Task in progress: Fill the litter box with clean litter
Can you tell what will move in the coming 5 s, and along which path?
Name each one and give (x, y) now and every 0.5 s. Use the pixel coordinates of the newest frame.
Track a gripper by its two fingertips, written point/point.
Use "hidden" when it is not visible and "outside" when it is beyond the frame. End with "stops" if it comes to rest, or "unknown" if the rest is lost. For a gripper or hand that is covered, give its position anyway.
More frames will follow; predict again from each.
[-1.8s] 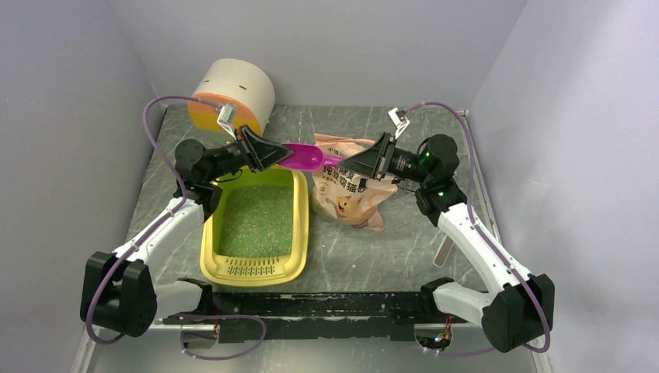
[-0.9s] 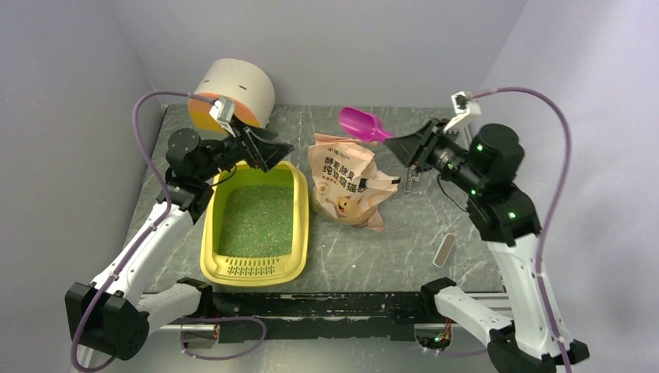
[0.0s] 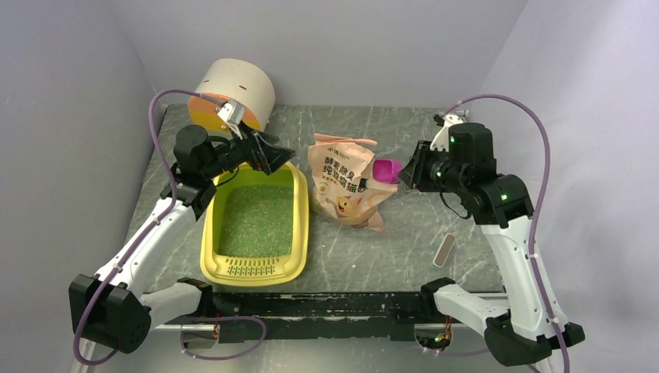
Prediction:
magenta plastic scoop: (390, 172) (379, 176) (373, 185) (369, 186) (371, 188) (375, 191) (374, 192) (372, 193) (364, 194) (358, 193) (353, 190)
robot's left gripper: (279, 138)/(295, 151) (283, 142)/(298, 156) (294, 147)/(306, 161) (306, 149)/(314, 164) (317, 161)/(320, 167) (321, 169)/(321, 170) (320, 172)/(320, 173) (322, 174)/(322, 175) (323, 172)/(323, 173) (324, 170)/(324, 170) (329, 162)/(334, 170)
robot's right gripper: (401, 174)/(408, 174) (389, 177)/(396, 176) (383, 183)/(389, 183) (376, 182)/(383, 182) (379, 184)/(386, 185) (391, 188)/(399, 189) (377, 187)/(384, 188) (380, 191)/(387, 192) (364, 194)/(370, 195) (357, 195)/(362, 197) (357, 196)/(360, 199)

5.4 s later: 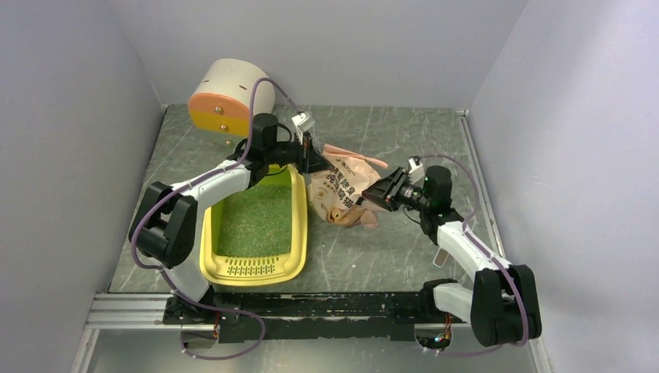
magenta plastic scoop: (349, 189) (369, 189) (378, 189) (379, 191) (383, 188) (386, 186) (388, 183) (388, 181) stops
robot's left gripper: (333, 167)/(334, 167) (332, 165)/(332, 165) (330, 164)/(330, 165) (327, 164)/(327, 164) (323, 161)/(324, 161) (323, 160)/(323, 161) (321, 163)/(322, 163) (320, 161)/(320, 161) stops
robot's right gripper: (361, 188)/(363, 192) (387, 189)/(387, 193) (394, 192)/(393, 195) (395, 191)/(395, 194) (400, 190)/(400, 193) (406, 190)/(405, 194) (409, 189)/(408, 193) (409, 192)/(408, 196) (409, 192)/(408, 196) stops

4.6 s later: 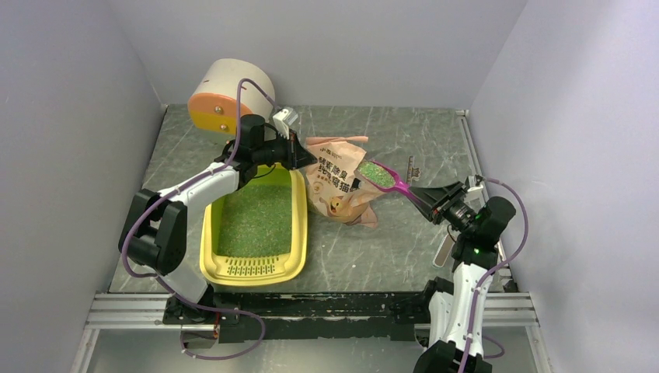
magenta plastic scoop: (386, 178) (385, 177) (384, 176) (377, 180) (370, 183) (361, 188) (348, 195) (325, 208) (289, 224) (273, 217) (275, 220)
robot's right gripper: (409, 188)/(409, 192) (409, 187)/(408, 191) (409, 187)/(408, 191) (407, 186)/(407, 190) (397, 190)/(397, 193) (389, 192)/(388, 195) (379, 199)/(378, 202) (357, 205)/(357, 209) (314, 222)/(316, 225) (290, 213)/(294, 216) (294, 220)/(298, 222)

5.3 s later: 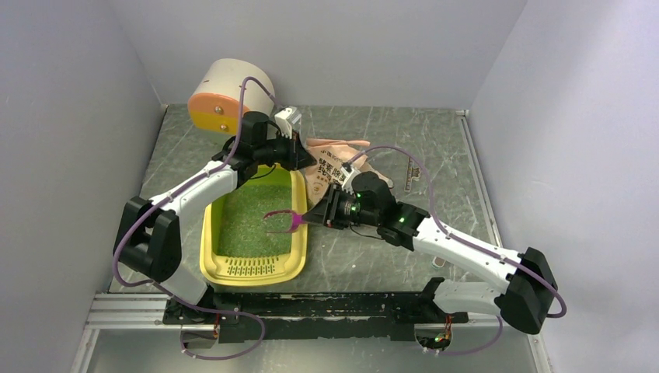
magenta plastic scoop: (286, 221) (267, 213) (260, 193) (251, 200) (273, 217) (286, 206) (287, 192) (311, 192) (336, 193) (351, 193) (363, 193)
robot's left gripper: (315, 160)/(315, 160) (315, 160)/(315, 161) (316, 157)/(316, 157) (315, 156)/(315, 157) (315, 157)/(316, 157) (315, 157)/(316, 157) (315, 157)/(315, 158) (316, 158)/(316, 159) (317, 162)/(317, 162) (318, 164)/(318, 165) (316, 174)/(317, 174)
robot's right gripper: (304, 217)/(308, 218) (283, 208)/(288, 210) (275, 186)/(280, 188) (263, 192)/(268, 193) (289, 221)/(294, 222) (302, 204)/(308, 203) (276, 194)/(282, 194) (296, 200)/(302, 198) (342, 197)/(348, 196) (394, 192)/(402, 192) (395, 190)/(403, 190)

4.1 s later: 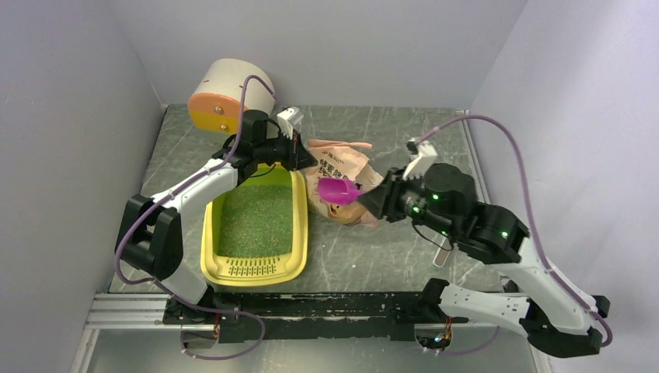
magenta plastic scoop: (342, 193) (354, 193) (366, 193) (374, 189) (370, 184) (360, 191) (358, 194) stops
robot's left gripper: (317, 162)/(318, 162) (317, 167)/(317, 167) (316, 173)/(316, 173) stops
robot's right gripper: (360, 196)/(367, 195) (397, 191)/(405, 191) (394, 191)/(402, 191) (379, 198)/(386, 197) (381, 184)/(387, 185) (370, 189)/(376, 189) (370, 193)/(376, 193) (362, 193)/(369, 192) (360, 188)/(365, 188) (360, 193)/(366, 192) (353, 191)/(359, 191)

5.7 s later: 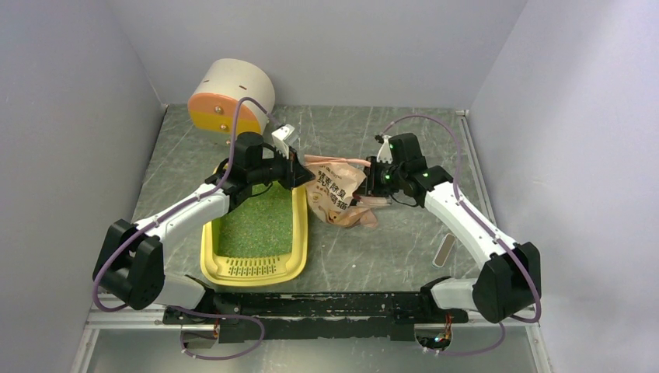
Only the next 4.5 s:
magenta plastic scoop: (353, 195) (353, 193) (353, 190) (357, 189) (375, 190) stops
robot's right gripper: (353, 192)/(359, 192) (347, 190)/(351, 192) (355, 191)/(357, 194) (374, 187)/(374, 190) (390, 191)/(390, 194) (386, 194)/(386, 198) (388, 193)/(387, 197) (391, 192)/(390, 195) (395, 196)/(394, 200) (397, 195)/(397, 199)

